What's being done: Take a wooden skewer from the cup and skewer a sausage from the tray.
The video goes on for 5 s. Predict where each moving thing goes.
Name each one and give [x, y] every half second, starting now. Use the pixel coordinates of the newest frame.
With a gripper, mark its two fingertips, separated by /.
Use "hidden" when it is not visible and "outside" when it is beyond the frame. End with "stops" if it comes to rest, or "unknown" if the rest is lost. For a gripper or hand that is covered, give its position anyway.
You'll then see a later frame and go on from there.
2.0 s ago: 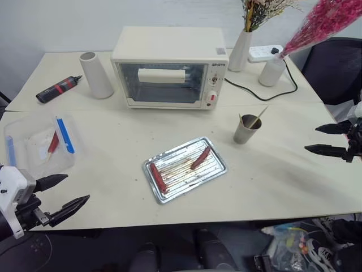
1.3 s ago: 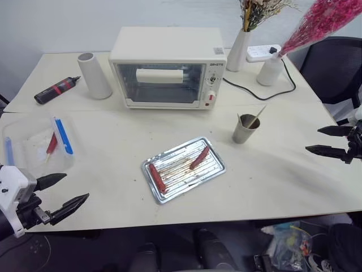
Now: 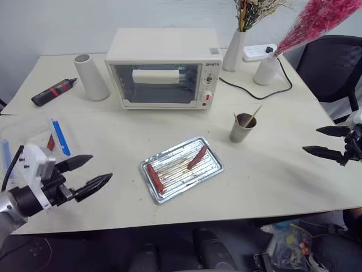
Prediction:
wooden skewer: [238, 124] [240, 124] [242, 124] [244, 125] [249, 114] [256, 104] [257, 79] [225, 76] [193, 73] [185, 85] [180, 85]
metal cup: [243, 128] [244, 129] [246, 129] [248, 130] [249, 133] [250, 137] [250, 139] stops
wooden skewer: [248, 121] hidden hidden hidden hidden hidden [253, 131] [254, 131] [255, 131] hidden hidden
left gripper: [93, 156]/[113, 174] [112, 143]/[130, 164] [131, 138]/[147, 161] [150, 133]/[165, 158] [151, 129]/[165, 155] [151, 127]/[166, 152] [153, 119]/[169, 144] [157, 103]/[178, 126] [162, 87]/[188, 108] [166, 81]/[188, 99] [169, 82]/[182, 93]
right gripper: [316, 130]/[303, 147] [290, 123]/[279, 137] [265, 120]/[256, 129] [240, 117]/[233, 121] [248, 105]/[243, 108] [257, 89]/[253, 92] [260, 62]/[258, 65] [233, 57]/[231, 60] [205, 52]/[203, 54] [196, 65]/[195, 68] [193, 66]/[192, 72]

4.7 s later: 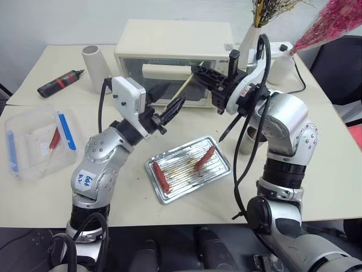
wooden skewer: [183, 87] [178, 84] [174, 81] [143, 104] [110, 134] [111, 134] [114, 129] [116, 126] [116, 128] [124, 148] [134, 170]
red sausage: [161, 177] [161, 177] [162, 177] [163, 177] [165, 177] [164, 177] [166, 175] [167, 174] [167, 175] [179, 168] [192, 161]
wooden skewer: hidden hidden [255, 131] [258, 132] stops
left gripper: [170, 82]/[186, 95] [168, 83]/[179, 92] [167, 84]/[173, 89] [139, 106]/[144, 110] [110, 133]/[112, 136] [110, 134]/[113, 137] [111, 129]/[114, 133] [112, 127]/[115, 131] [113, 129]/[115, 133] [119, 148]/[121, 152] [126, 169]/[128, 174]
right gripper: [193, 67]/[191, 70] [193, 66]/[193, 73] [192, 65]/[195, 76] [192, 97]/[190, 116] [187, 146]/[176, 168] [174, 165]/[162, 186] [176, 170]/[167, 183] [175, 173]/[169, 181] [172, 175]/[167, 181] [179, 165]/[176, 172] [188, 158]/[187, 165]

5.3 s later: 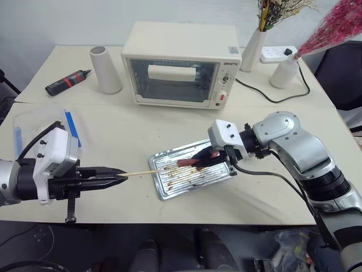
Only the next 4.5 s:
wooden skewer: [137, 173] [142, 167] [142, 166] [141, 164] [144, 163] [153, 160] [157, 162] [75, 123] [41, 141] [38, 147]
red sausage: [195, 162] [192, 162] [189, 162] [187, 162] [186, 161] [180, 159] [179, 160] [88, 107] [48, 127] [45, 138]
left gripper: [127, 172]/[128, 177] [131, 166]/[133, 171] [131, 165]/[133, 170] [131, 163]/[132, 168] [133, 163]/[134, 167] [142, 159]/[144, 164] [146, 160]/[147, 165] [72, 126]/[75, 129] [40, 144]/[43, 145] [26, 143]/[48, 144]
right gripper: [192, 158]/[191, 165] [188, 158]/[187, 165] [186, 158]/[184, 166] [184, 158]/[183, 166] [183, 157]/[182, 165] [178, 155]/[176, 163] [169, 151]/[173, 171] [197, 97]/[193, 113] [188, 91]/[184, 116] [195, 87]/[190, 114]

